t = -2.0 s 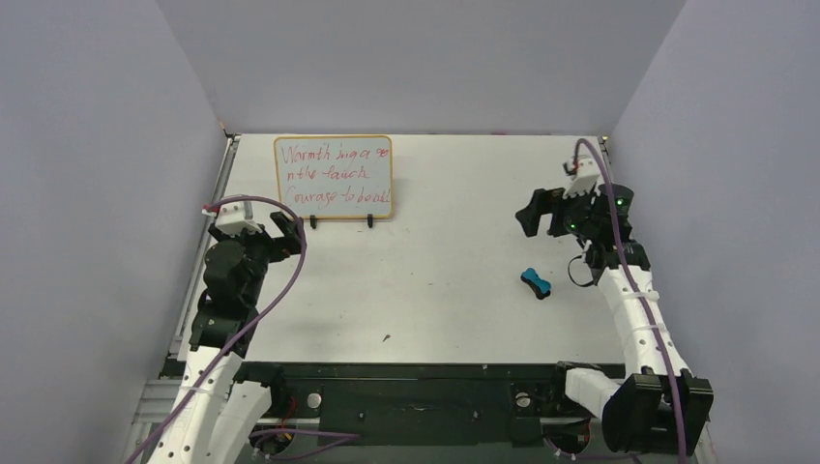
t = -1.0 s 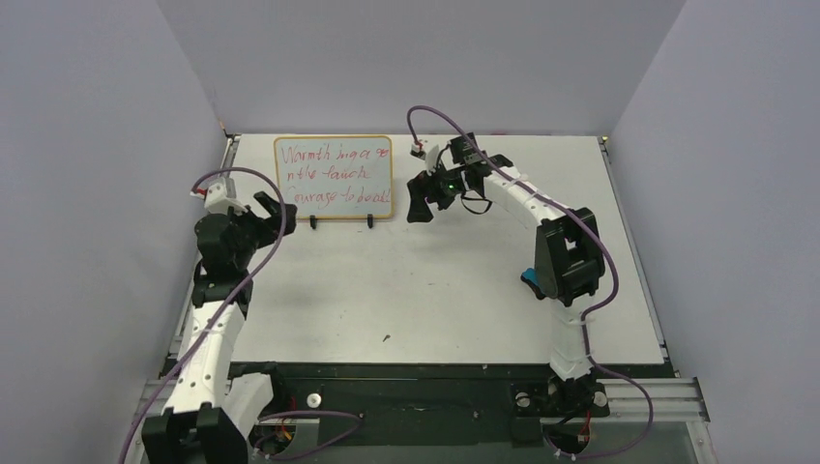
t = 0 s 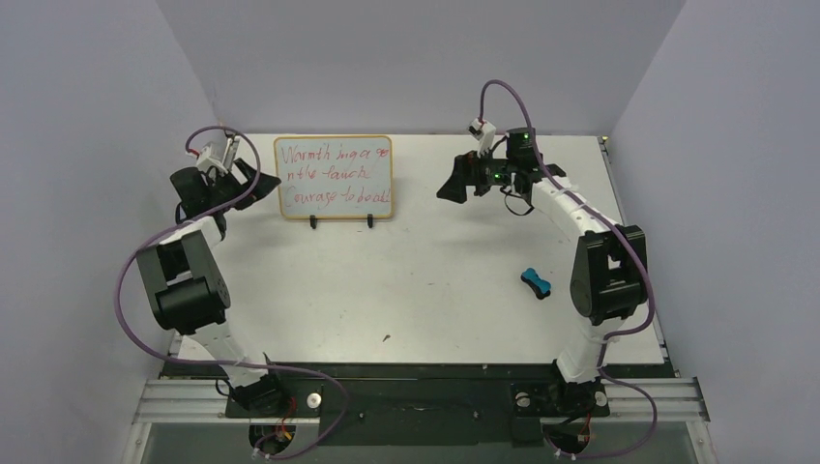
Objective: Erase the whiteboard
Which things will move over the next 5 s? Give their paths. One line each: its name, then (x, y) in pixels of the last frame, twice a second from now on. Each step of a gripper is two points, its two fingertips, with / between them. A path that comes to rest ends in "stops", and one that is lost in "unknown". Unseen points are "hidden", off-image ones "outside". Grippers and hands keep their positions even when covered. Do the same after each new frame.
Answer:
yellow-framed whiteboard: (333, 177) (333, 177) (333, 177) (332, 168) (331, 158) (340, 145) (354, 138) (382, 170) (397, 212) (403, 246) (418, 256)
robot's left gripper: (261, 190)/(278, 180) (269, 179)/(279, 174) (281, 169)/(284, 167) (289, 166)/(289, 166) (285, 149)/(286, 149) (292, 130)/(293, 130) (309, 120)/(309, 120) (334, 129)/(335, 128) (353, 198)/(355, 198) (358, 233)/(359, 233) (377, 255)/(379, 256)
robot's right gripper: (437, 195)/(456, 182) (440, 198)/(460, 184) (443, 199)/(463, 185) (444, 199)/(464, 185) (444, 199)/(464, 185) (448, 193)/(468, 177) (450, 197)/(471, 181) (461, 205)/(483, 188) (487, 235)/(509, 212) (524, 251)/(551, 227) (535, 269)/(562, 248)

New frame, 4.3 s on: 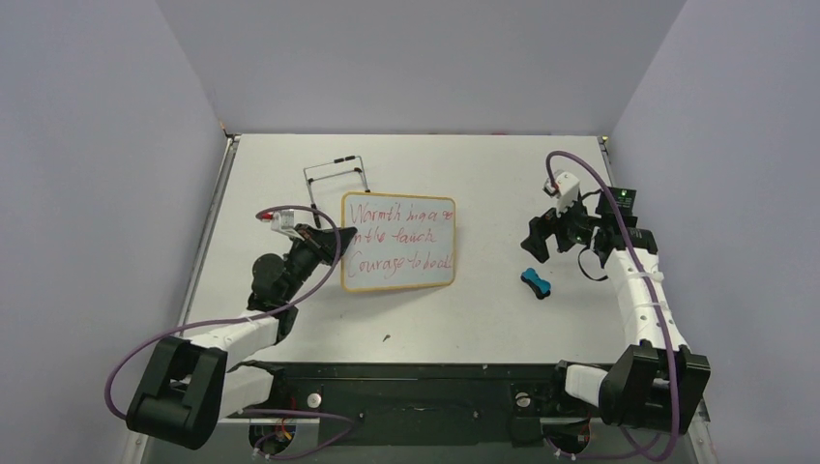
yellow-framed whiteboard: (398, 242) (413, 252) (428, 263) (427, 264) (427, 264) (429, 264) stops
blue bone-shaped eraser: (536, 283) (536, 283) (536, 283) (536, 283) (536, 284) (499, 262) (448, 238) (403, 250) (393, 247) (394, 250) (398, 258)
robot's left gripper: (353, 227)/(355, 227) (371, 251)/(372, 252) (379, 259)/(381, 260) (379, 261)/(380, 262) (379, 261)/(380, 262) (378, 261)/(380, 262) (386, 264)/(388, 264) stops
robot's right gripper: (522, 244)/(549, 220) (532, 263)/(560, 240) (527, 278)/(547, 262) (533, 282)/(543, 275) (533, 287)/(538, 283) (525, 276)/(529, 272) (443, 239)/(445, 232) (399, 258)/(402, 251) (395, 246)/(399, 240) (393, 258)/(396, 251) (402, 260)/(404, 252)

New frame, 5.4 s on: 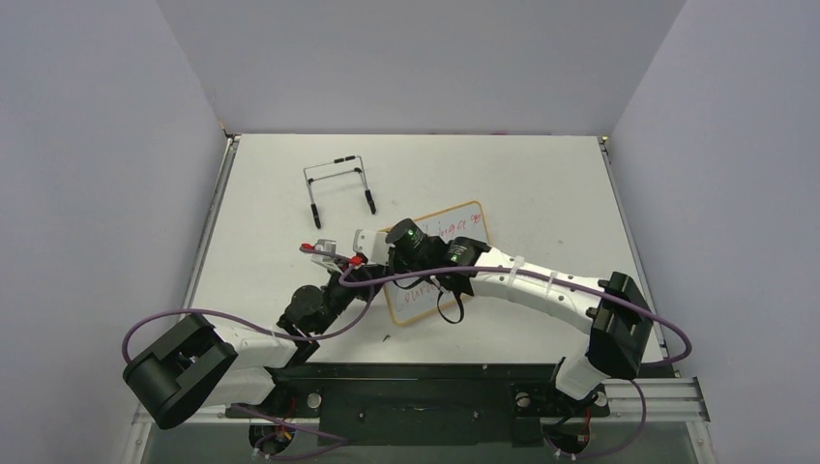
blue bone-shaped eraser: (402, 265) (405, 270) (406, 278) (399, 284) (391, 289) (391, 277) (391, 265) (391, 256) (391, 263) (397, 259) (405, 261)
robot's right gripper: (410, 252)/(412, 245) (401, 256)/(402, 248) (414, 265)/(415, 257) (395, 264)/(395, 256) (406, 264)/(407, 257) (400, 251)/(401, 244) (407, 256)/(408, 248) (409, 239)/(412, 232) (399, 257)/(401, 250) (399, 266)/(401, 258) (404, 269)/(405, 262)

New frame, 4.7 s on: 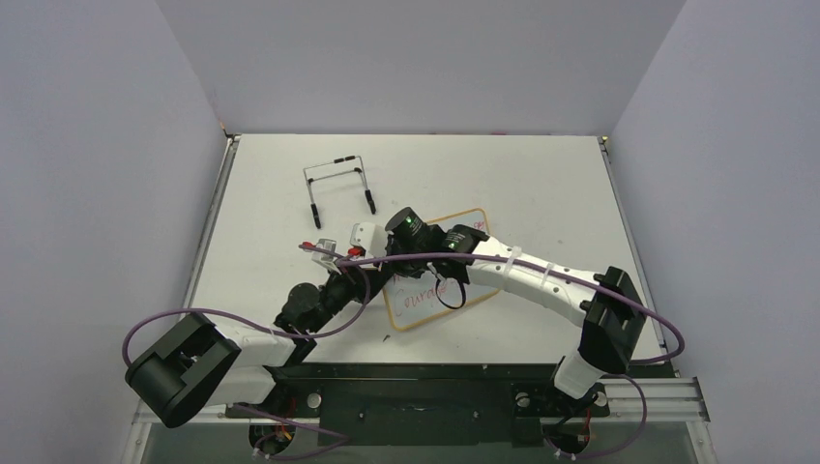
blue bone-shaped eraser: (401, 261) (407, 261) (411, 265) (418, 263) (416, 261) (415, 262) (420, 260) (418, 259) (419, 256) (423, 258) (428, 259)
robot's right gripper: (400, 263)/(402, 255) (405, 269)/(407, 261) (412, 263)/(414, 255) (426, 247)/(429, 240) (410, 269)/(411, 261) (422, 251)/(425, 244) (422, 258)/(424, 251) (416, 263)/(418, 255) (416, 264)/(418, 256) (421, 268)/(422, 260) (425, 258)/(427, 251)

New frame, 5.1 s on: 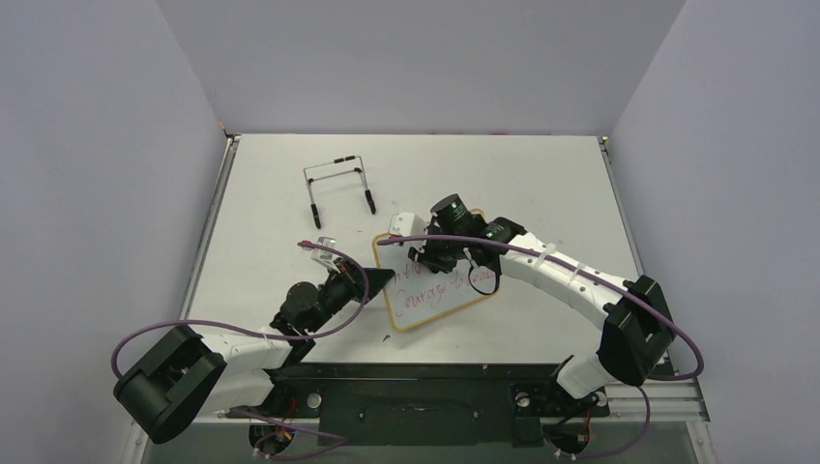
blue bone-shaped eraser: (429, 259) (434, 246) (424, 259) (432, 255) (436, 259) (440, 254) (444, 252) (453, 239) (448, 239) (440, 255) (448, 261)
robot's right gripper: (426, 262)/(427, 255) (432, 248)/(435, 241) (423, 265)/(424, 257) (424, 266)/(425, 258) (434, 257)/(436, 250) (432, 263)/(434, 256) (439, 264)/(441, 257) (447, 256)/(449, 249) (440, 241)/(442, 234) (436, 269)/(437, 261) (451, 262)/(452, 254)

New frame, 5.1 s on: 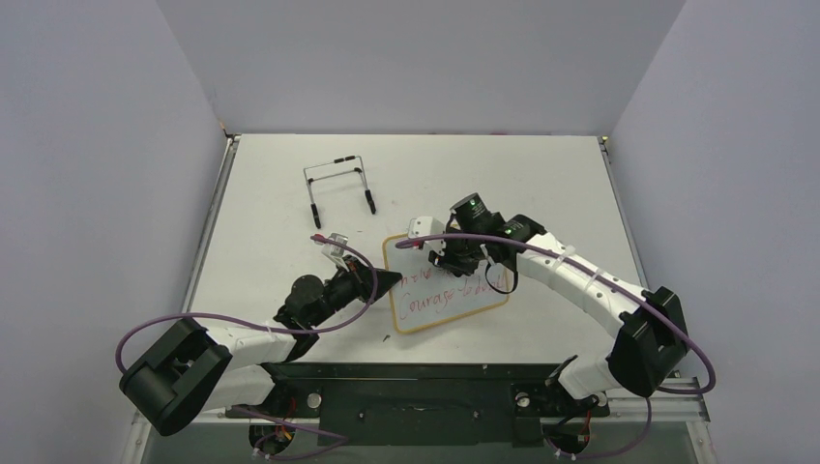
blue bone-shaped eraser: (450, 261) (455, 244) (450, 254) (456, 259) (451, 243) (437, 262) (446, 259) (461, 250) (465, 250) stops
robot's right gripper: (448, 266)/(449, 259) (451, 246)/(454, 239) (446, 257)/(448, 249) (457, 259)/(459, 252) (442, 242)/(445, 235) (430, 269)/(432, 261) (466, 243)/(470, 237) (452, 255)/(454, 248) (451, 264)/(453, 257) (470, 249)/(473, 242) (462, 256)/(465, 249)

